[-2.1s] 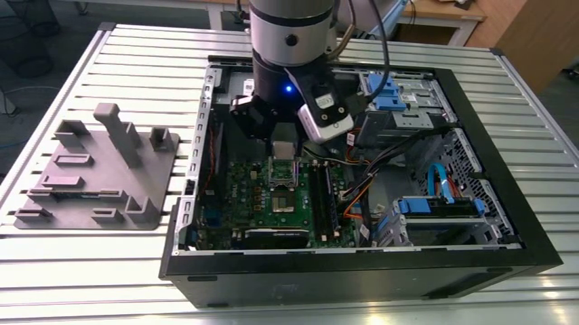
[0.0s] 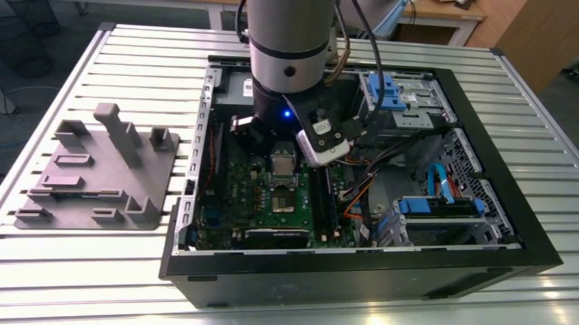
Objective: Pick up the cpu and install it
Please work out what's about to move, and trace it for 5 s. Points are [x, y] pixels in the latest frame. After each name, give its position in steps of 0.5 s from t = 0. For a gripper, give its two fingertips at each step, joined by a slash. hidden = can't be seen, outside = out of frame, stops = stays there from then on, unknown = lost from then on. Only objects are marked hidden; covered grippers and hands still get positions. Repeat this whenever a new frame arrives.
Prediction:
square silver CPU chip: [283, 166] [283, 167] [283, 170] [282, 173] [282, 177] [281, 180] [281, 184] [281, 188] [281, 192] stops
gripper: [299, 174]/[274, 175] [299, 175]/[274, 176] [298, 178]/[274, 179] [298, 181]/[274, 182] [297, 184]/[274, 185] [297, 188]/[274, 188] [296, 192]/[274, 193] [296, 197]/[274, 197] [296, 201]/[274, 202] stops

